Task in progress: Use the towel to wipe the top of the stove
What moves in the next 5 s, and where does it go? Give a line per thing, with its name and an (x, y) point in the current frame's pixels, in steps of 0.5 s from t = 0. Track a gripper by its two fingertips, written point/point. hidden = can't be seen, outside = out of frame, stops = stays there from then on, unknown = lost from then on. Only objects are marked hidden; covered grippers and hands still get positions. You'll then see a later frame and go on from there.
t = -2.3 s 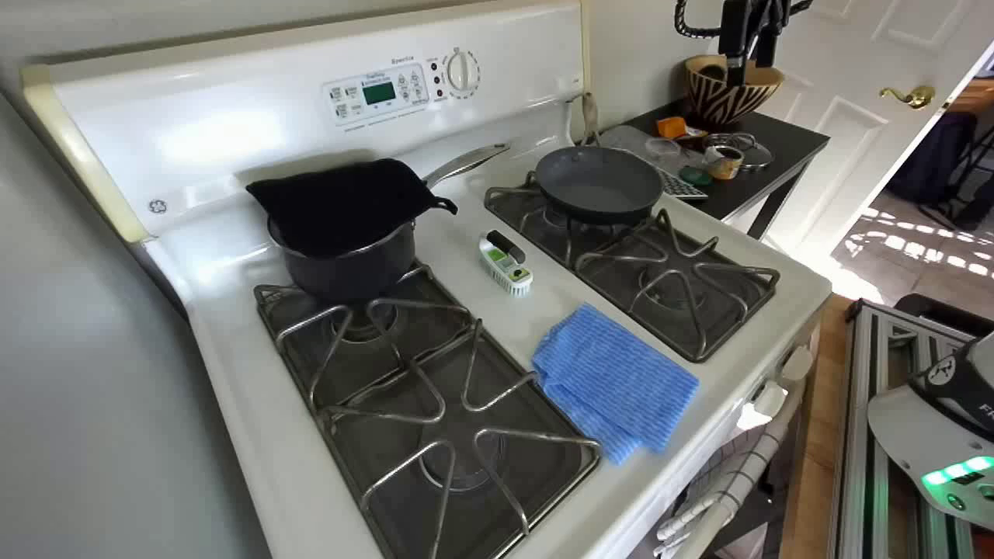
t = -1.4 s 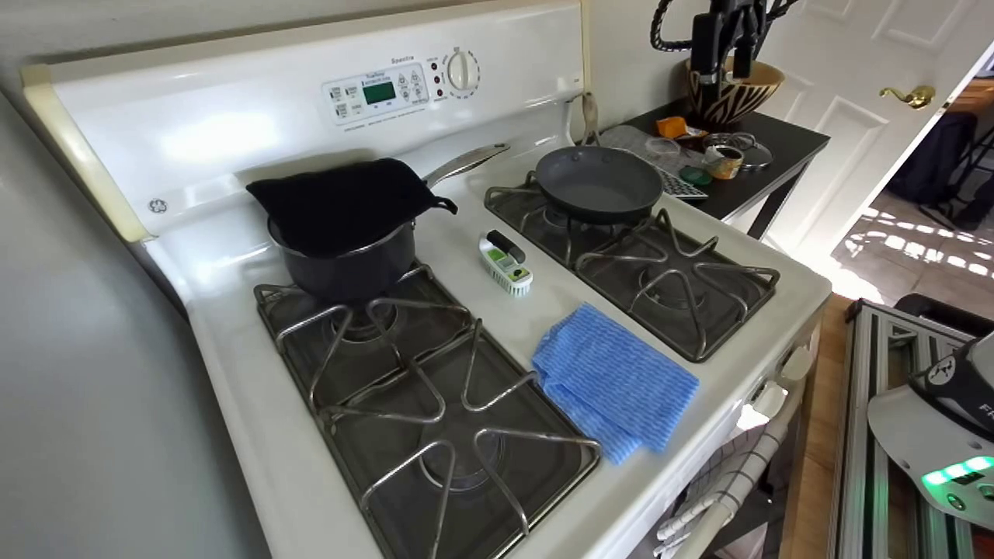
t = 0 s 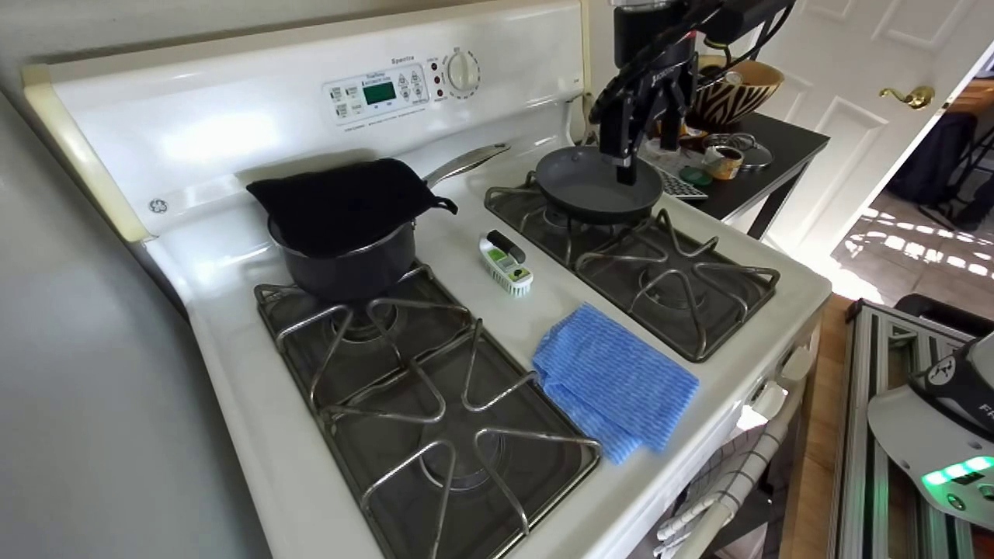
blue striped towel: (613, 380) (613, 380) (613, 380) (613, 380) (613, 380) (613, 380) (619, 378) (627, 374) (635, 370) (635, 299) (634, 228)
gripper: (667, 150)/(629, 184) (642, 217)/(609, 264) (614, 267)/(584, 314) (615, 276)/(585, 324) (610, 316)/(580, 365) (608, 339)/(577, 388) (600, 346)/(576, 383) (589, 361)/(585, 367) (605, 334)/(604, 335) (615, 260)/(614, 262) (611, 245)/(610, 246)

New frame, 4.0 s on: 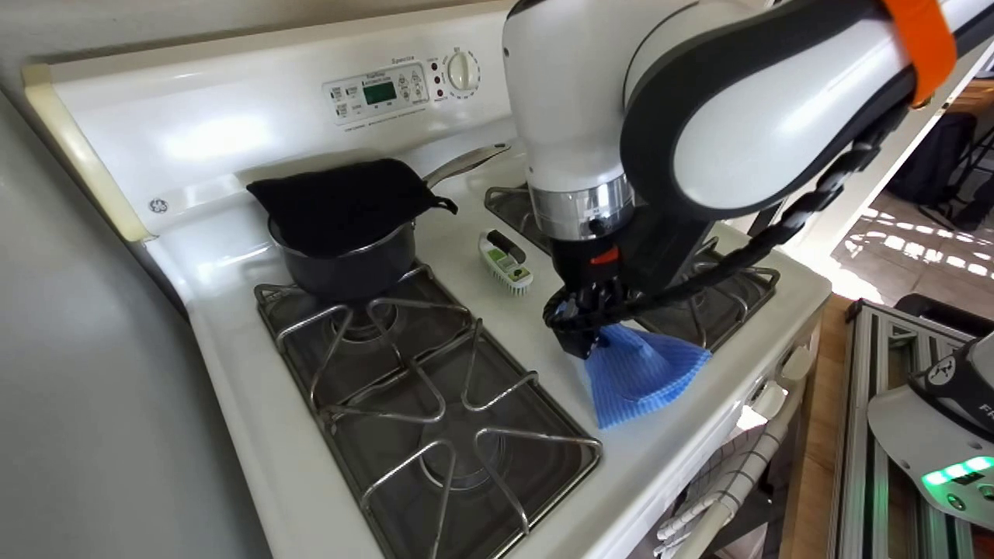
blue striped towel: (635, 370) (635, 299) (634, 228) (632, 151) (620, 59) (617, 34) (599, 23) (577, 12) (554, 1) (539, 0) (525, 0)
gripper: (605, 334)/(604, 335) (615, 260)/(614, 262) (611, 245)/(610, 246) (606, 128)/(604, 130) (600, 30)/(598, 31) (600, 4)/(598, 5) outside outside outside outside outside

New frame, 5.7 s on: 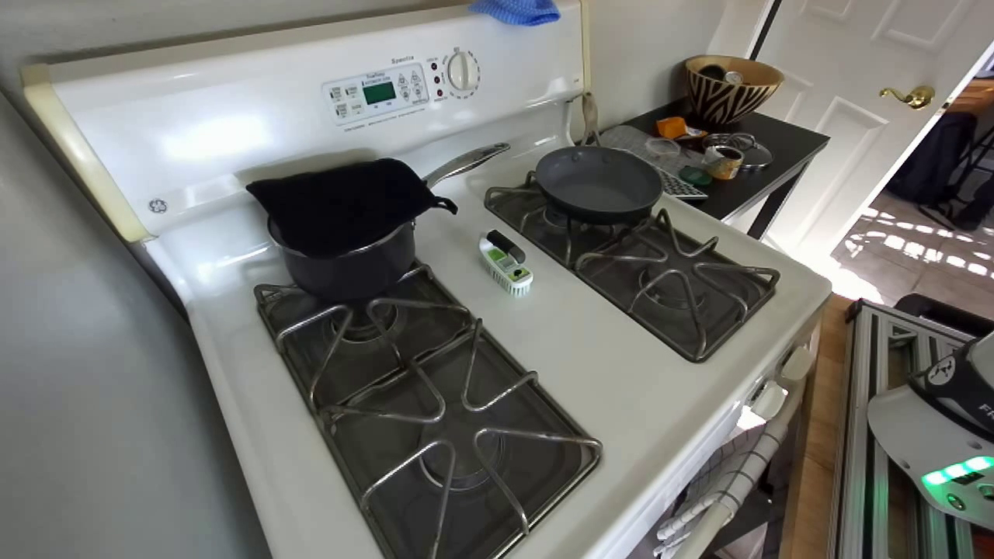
blue striped towel: (517, 2) (516, 3) (516, 2) (516, 2) (518, 1) (519, 0) (519, 0) (519, 0) (519, 2) (513, 5) (491, 7)
gripper: outside outside outside outside outside outside outside outside outside outside (502, 1)/(502, 1)

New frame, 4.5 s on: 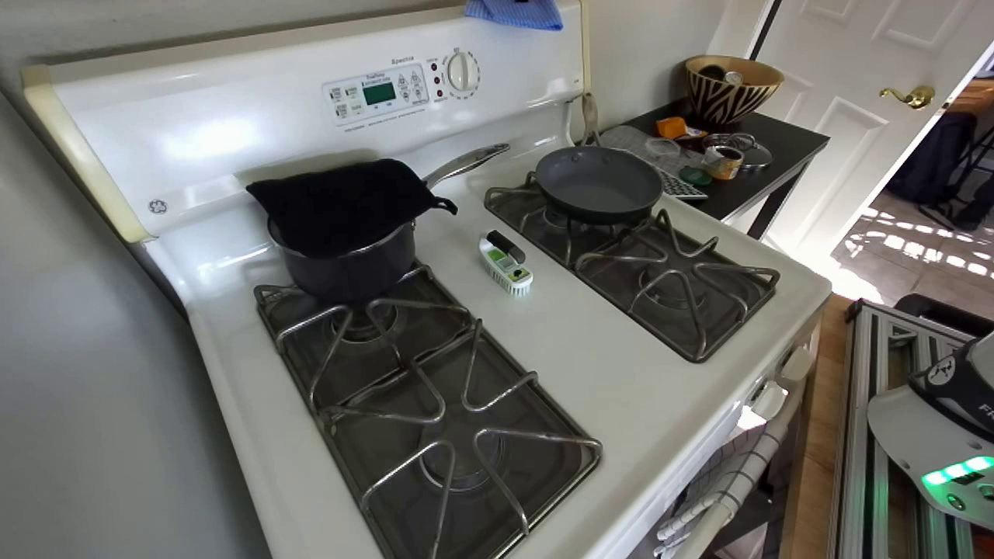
blue striped towel: (514, 5) (493, 7) (471, 9) (453, 12) (441, 14) (449, 14) (494, 9) (530, 20) (535, 24) (519, 24) (494, 16)
gripper: outside (504, 1)/(504, 1) (476, 5)/(476, 5) (453, 7)/(453, 7) (440, 10)/(440, 10) (454, 8)/(454, 8) (499, 2)/(499, 2) outside (549, 1)/(549, 1) (526, 4)/(526, 4) (494, 4)/(494, 4)

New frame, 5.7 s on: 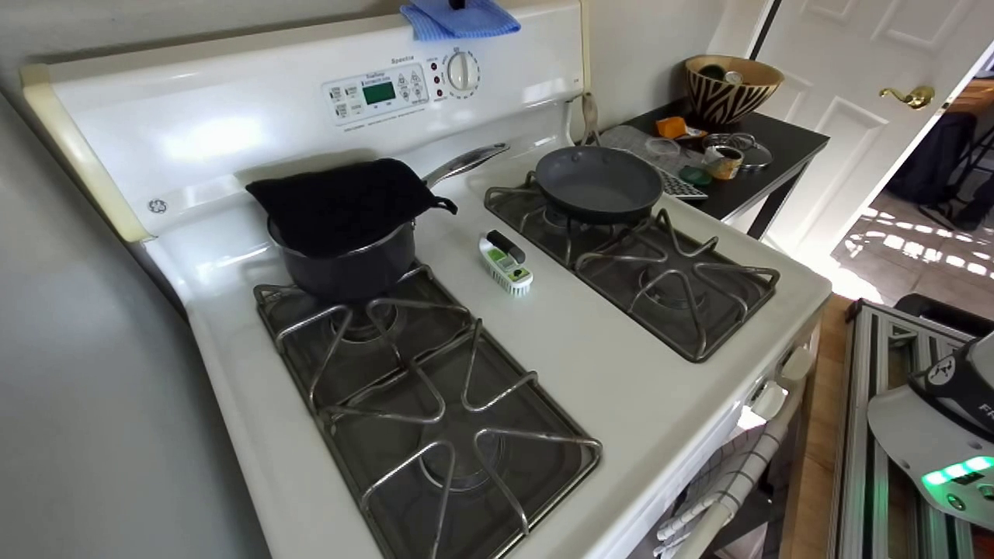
blue striped towel: (458, 16) (443, 19) (451, 16) (472, 12) (494, 11) (516, 10) (527, 9) stops
gripper: (457, 7)/(457, 7) (439, 9)/(439, 9) (449, 7)/(449, 7) (475, 3)/(475, 3) (508, 2)/(508, 2) outside outside outside outside outside/(522, 3) outside/(521, 8)

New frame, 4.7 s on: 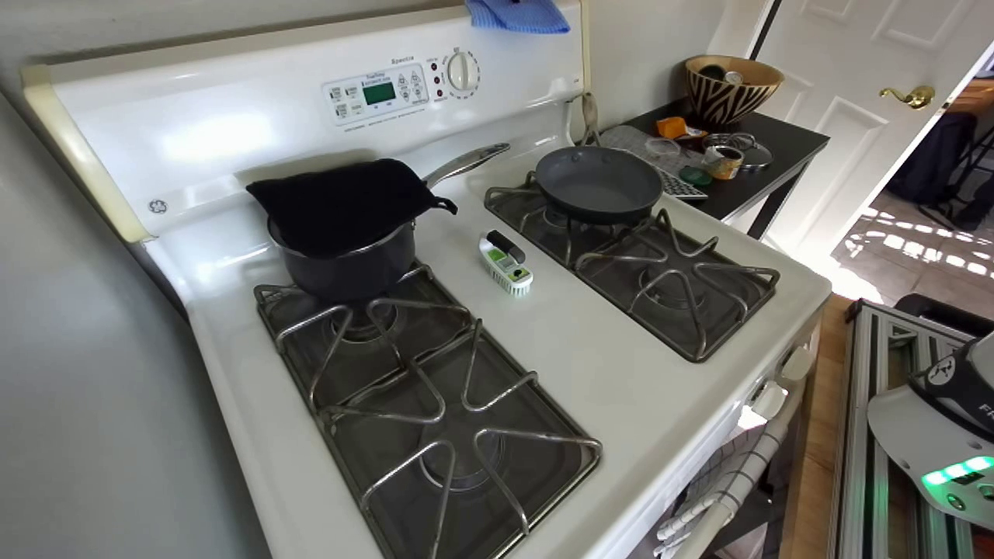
blue striped towel: (517, 9) (529, 4) (517, 4) (523, 48) (584, 127) (601, 160) (601, 209) (598, 264) (595, 303) (592, 316) (570, 334)
gripper: outside/(517, 6) outside/(529, 2) (523, 2)/(523, 2) (516, 24)/(516, 24) (575, 98)/(575, 98) (591, 136)/(591, 136) (589, 186)/(589, 186) (575, 244)/(575, 244) (577, 269)/(577, 269) (574, 278)/(574, 278) (584, 271)/(569, 296)

